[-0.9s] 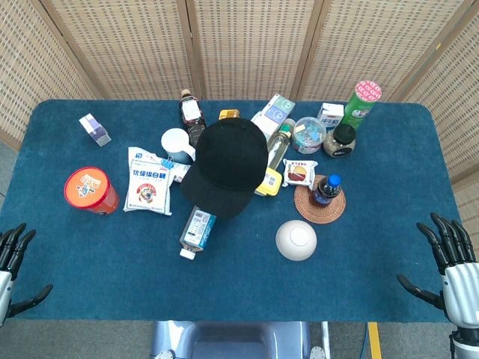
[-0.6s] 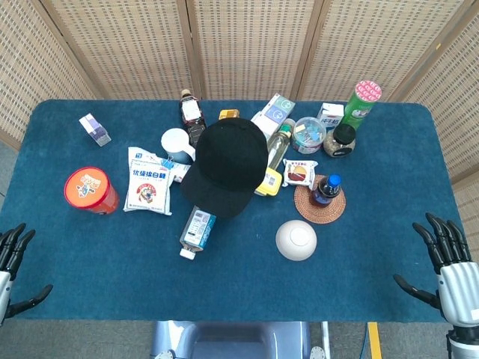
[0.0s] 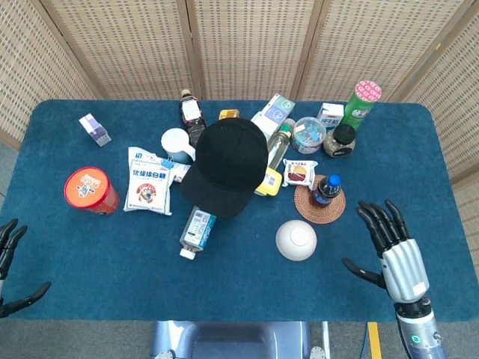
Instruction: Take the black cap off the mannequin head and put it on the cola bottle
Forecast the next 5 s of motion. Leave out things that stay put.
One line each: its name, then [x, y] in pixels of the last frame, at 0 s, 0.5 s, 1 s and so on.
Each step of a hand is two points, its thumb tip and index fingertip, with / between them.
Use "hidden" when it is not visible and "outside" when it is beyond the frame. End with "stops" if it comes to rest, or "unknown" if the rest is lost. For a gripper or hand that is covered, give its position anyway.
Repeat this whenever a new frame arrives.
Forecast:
black baseball cap: [226, 167] [226, 167] [226, 167] [226, 167] [226, 167] [227, 166] [227, 163] [229, 158] [232, 151] [234, 142] [239, 126]
left robot hand: [50, 283]/[27, 227] [50, 279]/[27, 223] [46, 276]/[22, 220] [43, 275]/[17, 219] [39, 273]/[10, 217] [38, 273]/[10, 217] [38, 274]/[11, 217] [40, 275]/[13, 218] [39, 276]/[13, 218] [36, 278]/[10, 220] [34, 280]/[8, 222]
right robot hand: [343, 260]/[356, 209] [286, 245]/[289, 198] [254, 246]/[250, 200] [238, 234]/[230, 190] [232, 222]/[229, 188] [236, 213]/[234, 185] [239, 209]/[236, 185] [244, 203]/[243, 180] [247, 190]/[248, 166] [245, 173]/[249, 150] [248, 149]/[254, 126]

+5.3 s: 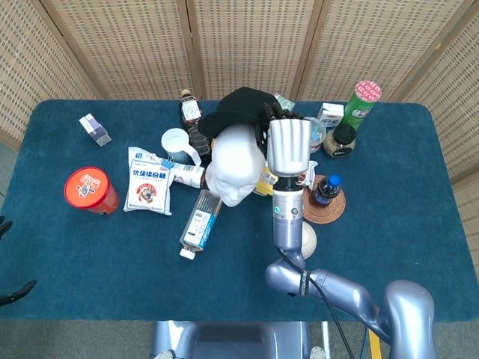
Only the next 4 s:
black baseball cap: [243, 114] [276, 82] [326, 66] [338, 90] [348, 114] [352, 144] [342, 164] stops
left robot hand: [36, 280]/[12, 222] [37, 277]/[14, 220] [42, 278]/[20, 221] [44, 280]/[24, 222] [47, 282]/[28, 224] [49, 284]/[31, 227] [48, 285]/[30, 227] [45, 288]/[27, 229] [43, 292]/[24, 230]
right robot hand: [257, 130]/[264, 105] [287, 91]/[302, 63] [341, 77]/[358, 51] [357, 105]/[372, 81] [363, 134]/[377, 111] [355, 159]/[363, 137] [344, 186]/[347, 154] [369, 214]/[377, 174] [400, 245]/[412, 194]

